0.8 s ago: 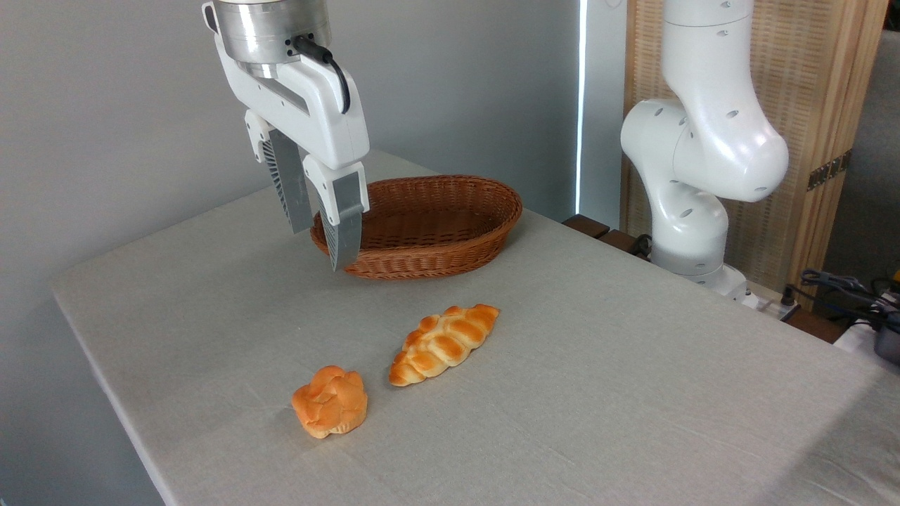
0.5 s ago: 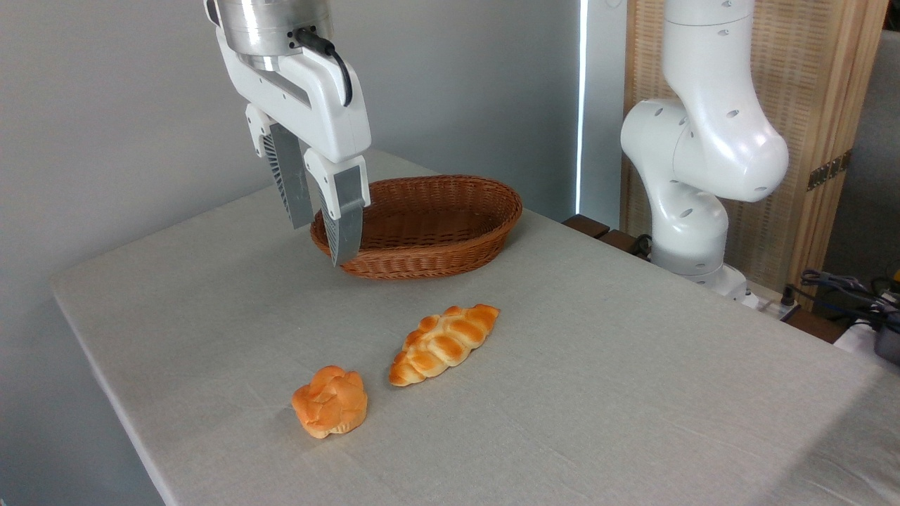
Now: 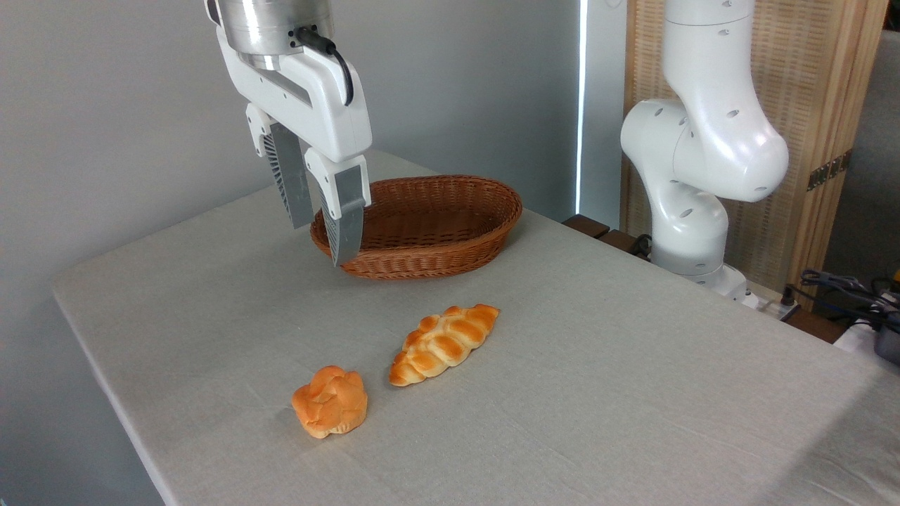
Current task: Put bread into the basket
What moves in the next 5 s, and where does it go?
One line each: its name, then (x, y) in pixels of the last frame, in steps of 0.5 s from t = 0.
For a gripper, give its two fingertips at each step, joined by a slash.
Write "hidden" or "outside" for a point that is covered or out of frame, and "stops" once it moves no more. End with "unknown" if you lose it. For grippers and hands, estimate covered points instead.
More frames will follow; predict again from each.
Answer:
round orange bread bun: (330, 402) (330, 402) (330, 402) (330, 404) (330, 406) (317, 341) (313, 270) (349, 196) (377, 221) (395, 231) (402, 232)
robot gripper: (301, 226)/(342, 263) (297, 264)/(339, 302) (335, 385)/(374, 417) (335, 389)/(364, 413) (335, 394)/(353, 409) (320, 328)/(336, 341) (315, 257)/(327, 267) (352, 187)/(355, 195) (371, 199)/(372, 210) (375, 197)/(373, 219) (370, 187)/(368, 215)

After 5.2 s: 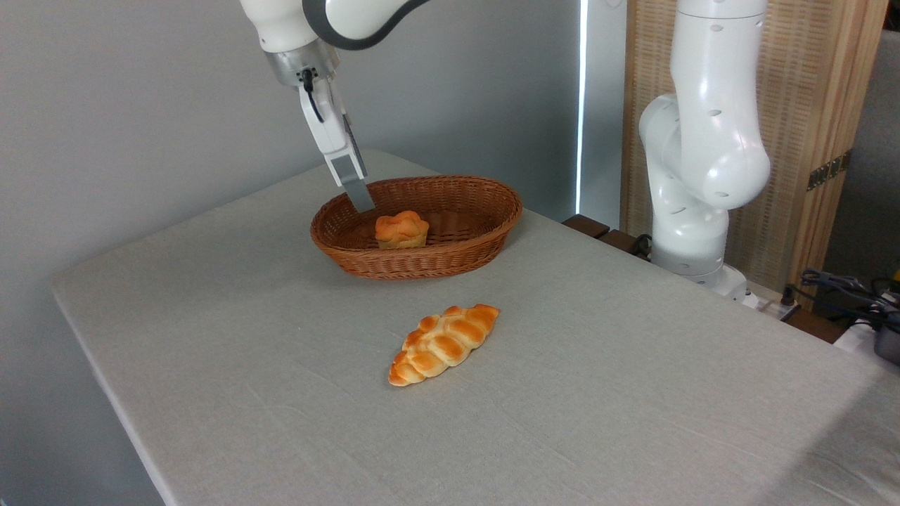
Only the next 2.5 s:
robot gripper: (367, 183)/(366, 211) (346, 195)/(363, 225) (326, 208)/(360, 240) (315, 215)/(360, 249) (319, 216)/(365, 248) (322, 216)/(369, 248)

